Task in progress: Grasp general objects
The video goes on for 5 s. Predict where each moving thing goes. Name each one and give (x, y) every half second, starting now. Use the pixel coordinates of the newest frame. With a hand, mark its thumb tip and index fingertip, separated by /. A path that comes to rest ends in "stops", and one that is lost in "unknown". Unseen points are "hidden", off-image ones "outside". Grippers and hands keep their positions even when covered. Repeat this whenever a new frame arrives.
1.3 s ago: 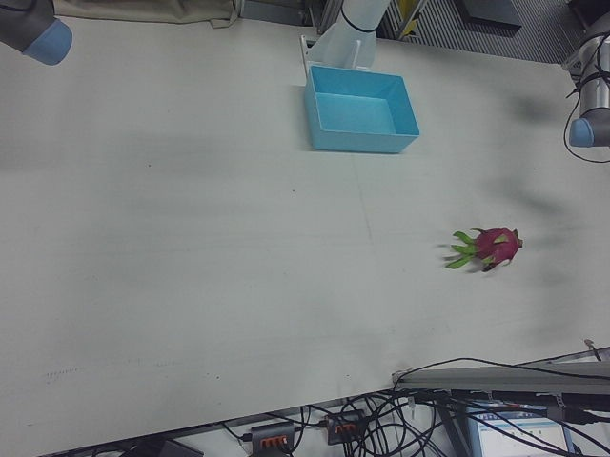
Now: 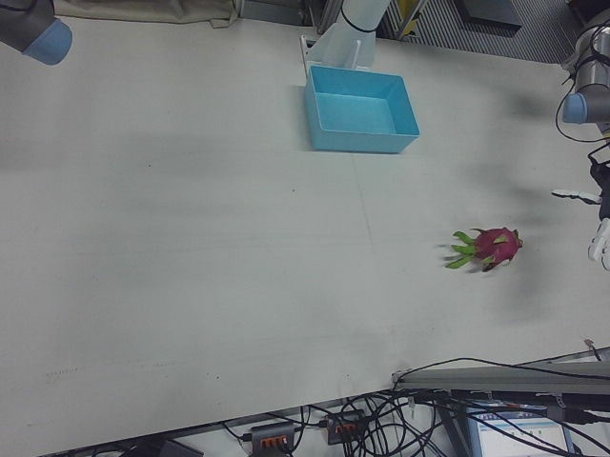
pink dragon fruit: (490, 248) (490, 248) (490, 248) (490, 248) (490, 248) (490, 248) (490, 248) (491, 247) (492, 242) (490, 234) (475, 205)
white five-fingered robot hand: (553, 193)/(591, 256) (524, 201)/(548, 255) (505, 208)/(521, 259) (491, 215)/(504, 266) (486, 221)/(496, 270) (489, 225)/(498, 272) (489, 227)/(498, 272) (488, 227)/(499, 267) (492, 224)/(502, 262) (493, 217)/(502, 253) (484, 187)/(484, 227)

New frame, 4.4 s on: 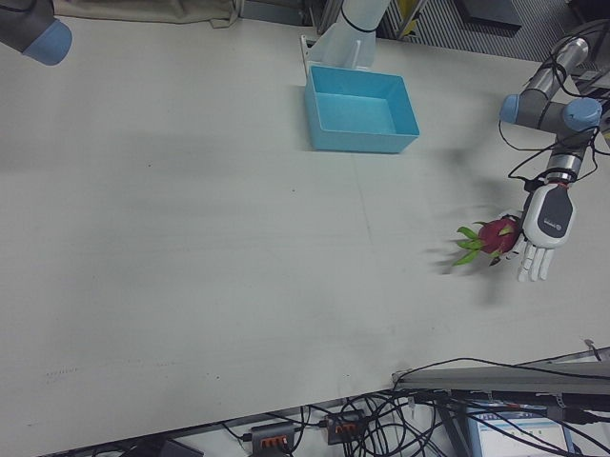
pink dragon fruit: (493, 239) (478, 210) (455, 180) (427, 148) (399, 117) (387, 98) (376, 81) (367, 91) (358, 106) stops
white five-fingered robot hand: (495, 222)/(505, 258) (486, 193)/(487, 232) (468, 164)/(461, 202) (441, 135)/(428, 171) (415, 107)/(395, 140) (404, 90)/(382, 121) (395, 74)/(371, 104) (398, 64)/(364, 103) (403, 56)/(359, 105) (436, 84)/(407, 147) (477, 121)/(470, 200)

